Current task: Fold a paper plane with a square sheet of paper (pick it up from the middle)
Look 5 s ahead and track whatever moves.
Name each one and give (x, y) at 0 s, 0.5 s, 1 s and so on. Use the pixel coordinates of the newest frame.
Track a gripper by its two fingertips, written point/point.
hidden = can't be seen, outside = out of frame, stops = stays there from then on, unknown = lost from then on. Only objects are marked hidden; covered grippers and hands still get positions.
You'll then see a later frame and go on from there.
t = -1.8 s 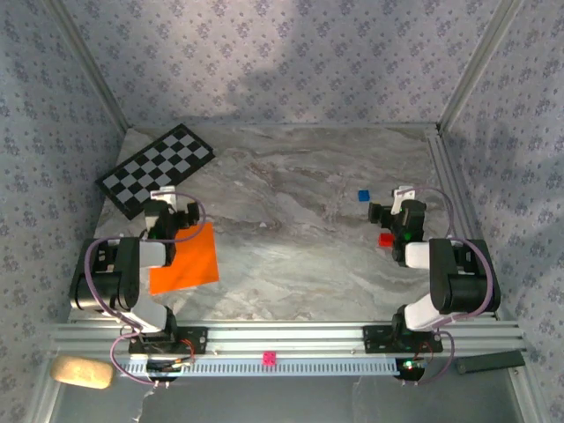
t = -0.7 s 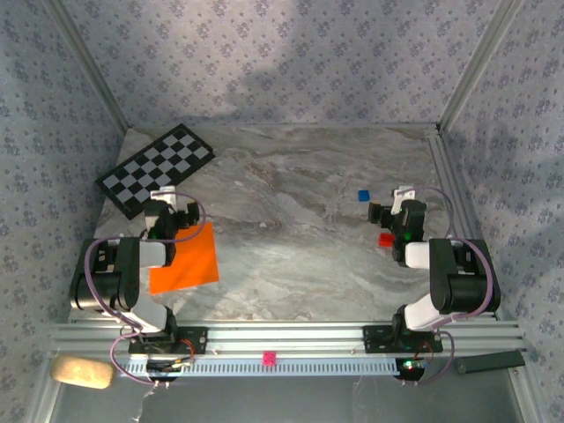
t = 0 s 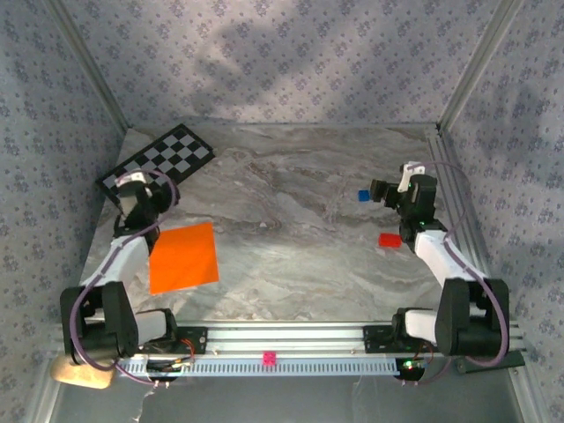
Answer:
orange paper sheet: (182, 256) (182, 256) (187, 253) (212, 241) (235, 232) (244, 230) (249, 231) (254, 233) stops
robot's left gripper: (140, 199)/(168, 186) (172, 238)/(192, 218) (180, 255)/(202, 237) (206, 240)/(230, 227) (240, 226)/(263, 216) (228, 225)/(254, 223) (233, 232)/(258, 226) (236, 227)/(266, 224) (236, 230)/(265, 229) stops
robot's right gripper: (378, 182)/(409, 186) (340, 203)/(364, 211) (329, 211)/(354, 217) (331, 211)/(356, 218) (332, 213)/(356, 222) (320, 216)/(344, 224) (321, 214)/(345, 221) (327, 201)/(349, 212) (311, 208)/(335, 214) stops

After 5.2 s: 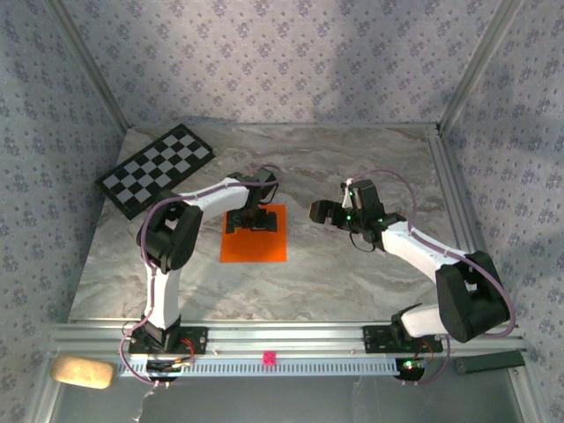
orange paper sheet: (254, 233) (255, 233) (256, 232) (270, 226) (287, 214) (293, 219) (297, 225) (294, 229) (291, 230) (287, 231) (285, 231)
robot's left gripper: (238, 233)/(267, 232) (239, 233)/(267, 232) (242, 233)/(266, 232) (258, 226)/(273, 226) (279, 212)/(292, 208) (283, 220)/(292, 213) (287, 226)/(296, 220) (281, 233)/(294, 226) (272, 232)/(287, 227) (269, 232)/(283, 229) (265, 234)/(279, 231)
robot's right gripper: (313, 211)/(338, 217) (314, 211)/(339, 217) (315, 209)/(341, 214) (330, 207)/(357, 214) (349, 203)/(375, 218) (333, 202)/(353, 214) (324, 206)/(344, 218) (322, 208)/(342, 220) (320, 209)/(341, 221) (313, 209)/(333, 220) (311, 210)/(332, 221)

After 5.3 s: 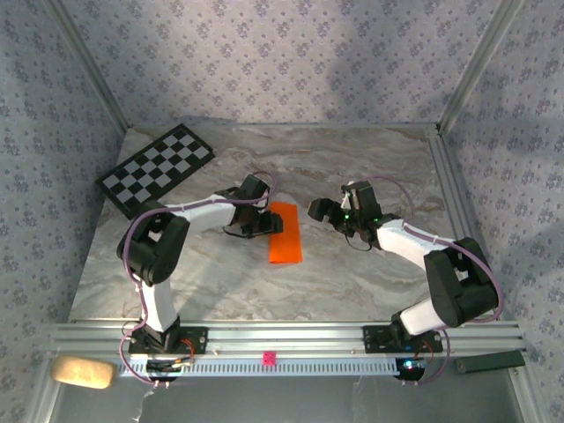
robot's right gripper: (311, 211)/(332, 222) (312, 212)/(333, 223) (313, 212)/(335, 224) (314, 213)/(336, 224) (315, 213)/(337, 225) (314, 214)/(336, 226) (313, 216)/(336, 227) (308, 220)/(317, 225) (294, 223)/(295, 223) (290, 228)/(290, 228) (293, 231)/(293, 231)

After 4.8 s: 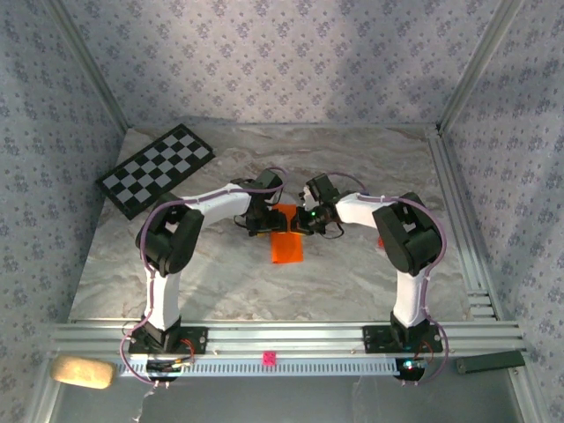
robot's left gripper: (263, 234)/(280, 232) (262, 229)/(279, 225) (284, 216)/(284, 216) (283, 229)/(283, 229) (276, 236)/(276, 236) (286, 235)/(286, 235) (283, 244)/(284, 244) (282, 240)/(284, 239) (278, 247)/(280, 246) (283, 248)/(285, 247) (280, 253)/(283, 252)

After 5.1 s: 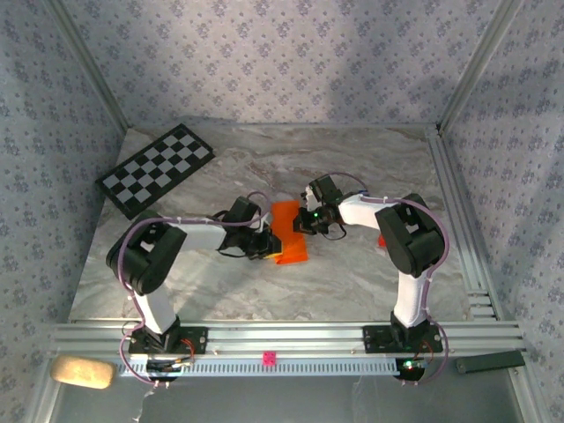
robot's left gripper: (280, 253)/(282, 252) (282, 259)/(284, 258) (281, 261)/(284, 260) (278, 268)/(282, 267) (281, 230)/(282, 229) (276, 232)/(278, 231) (275, 222)/(277, 221) (274, 219)/(276, 218) (277, 211)/(279, 210) (273, 212)/(275, 211) (269, 204)/(270, 202)

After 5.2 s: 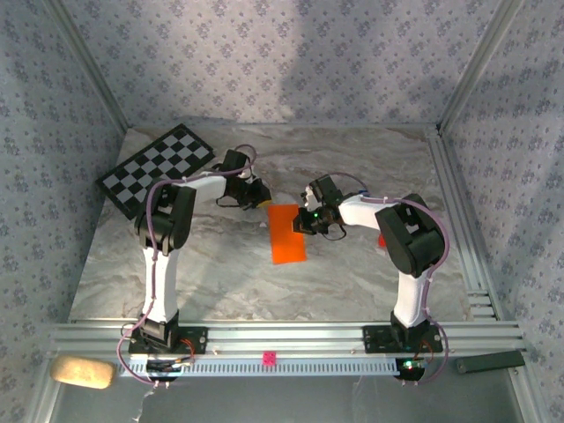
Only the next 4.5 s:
robot's left gripper: (267, 202)/(269, 200) (277, 205)/(279, 204) (274, 224)/(276, 223) (275, 214)/(278, 212) (272, 209)/(274, 207) (268, 202)/(271, 200) (279, 247)/(282, 246) (276, 252)/(280, 251) (279, 262)/(282, 261) (276, 236)/(279, 235)

